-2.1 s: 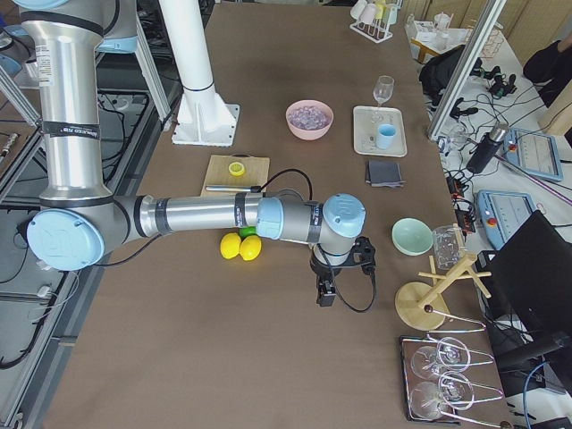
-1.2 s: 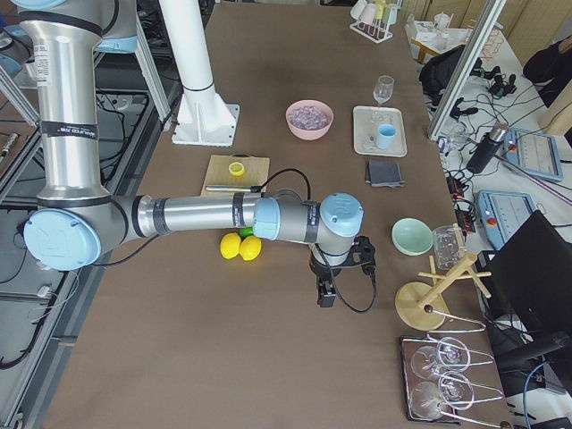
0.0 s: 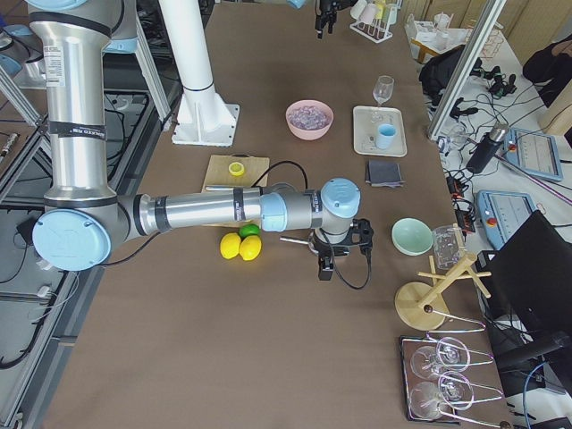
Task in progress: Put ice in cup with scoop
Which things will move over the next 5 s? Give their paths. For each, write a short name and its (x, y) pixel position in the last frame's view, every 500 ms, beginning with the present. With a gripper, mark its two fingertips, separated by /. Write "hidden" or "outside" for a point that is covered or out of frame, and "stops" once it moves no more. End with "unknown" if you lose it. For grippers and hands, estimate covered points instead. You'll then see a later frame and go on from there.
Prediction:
metal ice scoop: (322, 244) (322, 244) (322, 244) (322, 244) (322, 244) (322, 244) (322, 223) (322, 194) (322, 164) (317, 143) (310, 124)
robot's left gripper: (330, 33)/(321, 38) (321, 63)/(306, 65) (311, 87)/(294, 89) (313, 98)/(295, 99) (320, 106)/(301, 106) (323, 110)/(305, 111) (323, 111)/(305, 112) (323, 109)/(304, 109) (320, 103)/(302, 103) stops
robot's right gripper: (321, 247)/(322, 276) (317, 223)/(315, 248) (309, 226)/(306, 249) (300, 230)/(297, 253) (296, 231)/(292, 253) (292, 239)/(291, 251) (293, 237)/(292, 242) (296, 210)/(297, 215) (297, 179)/(301, 183) (301, 166)/(307, 167) (309, 148)/(315, 148)

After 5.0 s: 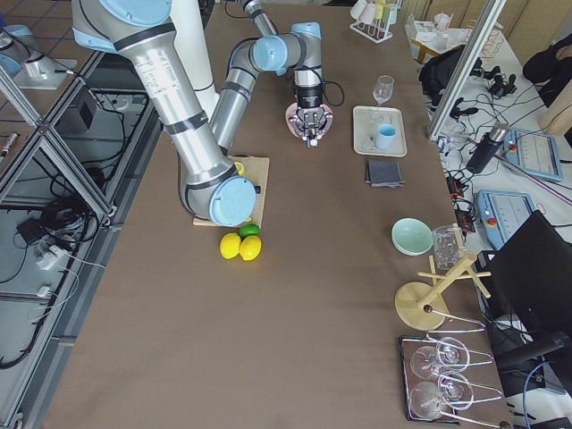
robot's right gripper: (309, 148)/(315, 148) (316, 140)/(322, 140) (316, 130)/(322, 130) (317, 129)/(322, 129) (317, 129)/(322, 129) (318, 128)/(323, 128) (313, 129)/(318, 129) (305, 136)/(310, 136) (302, 147)/(307, 146) stops

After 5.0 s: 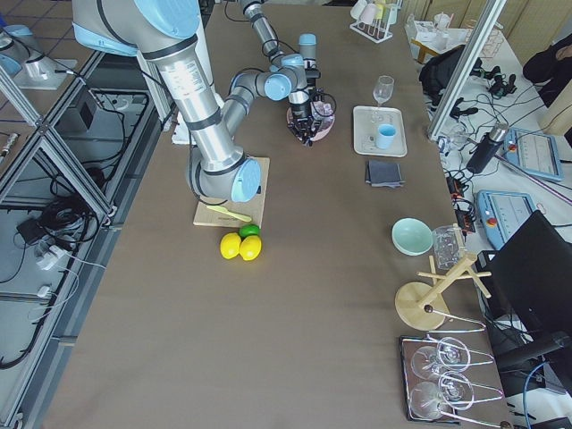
metal ice scoop: (317, 118) (316, 112) (314, 107) (317, 112) (330, 120) (351, 130) (365, 134) (372, 131) (379, 130) (383, 129) (384, 127)
robot's left gripper: (320, 112)/(301, 113) (320, 112)/(301, 113) (319, 112)/(301, 113) (320, 112)/(301, 113) (319, 112)/(301, 113) (320, 112)/(301, 113) (321, 112)/(302, 112) (322, 111)/(303, 112) (327, 105)/(309, 107) (330, 88)/(313, 91) (334, 66)/(321, 73)
robot's right gripper: (306, 146)/(310, 146) (304, 140)/(309, 140) (304, 134)/(308, 134) (308, 135)/(313, 135) (316, 149)/(321, 151) (335, 153)/(340, 155) (343, 147)/(347, 150) (353, 142)/(357, 145) (359, 144)/(364, 146) (366, 143)/(371, 145) (369, 139)/(374, 142)

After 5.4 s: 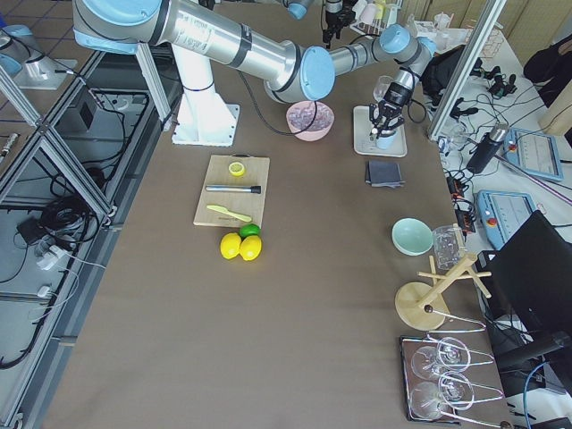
metal ice scoop: (385, 125) (388, 121) (391, 117) (393, 123) (391, 146) (383, 185) (368, 211) (351, 235) (336, 244) (324, 252) (319, 258)
robot's left gripper: (338, 39)/(329, 48) (325, 11)/(322, 19) outside stops
robot's right gripper: (370, 137)/(375, 139) (371, 134)/(376, 136) (373, 131)/(378, 133) (378, 132)/(384, 135) (369, 161)/(375, 164) (347, 200)/(350, 205) (332, 224)/(333, 230) (313, 233)/(312, 239) (293, 242)/(293, 248) (284, 244)/(283, 249) (285, 256)/(285, 262)

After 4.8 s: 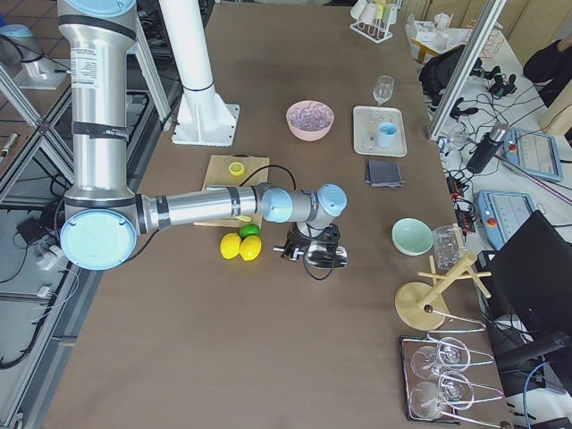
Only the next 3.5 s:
metal ice scoop: (318, 256) (320, 261) (321, 266) stops
robot's right gripper: (284, 252)/(283, 257) (286, 258)/(285, 263) (287, 261)/(286, 267) (291, 262)/(290, 275) (297, 251)/(296, 276) (320, 244)/(318, 271) (325, 254)/(324, 285) (298, 290)/(298, 324)

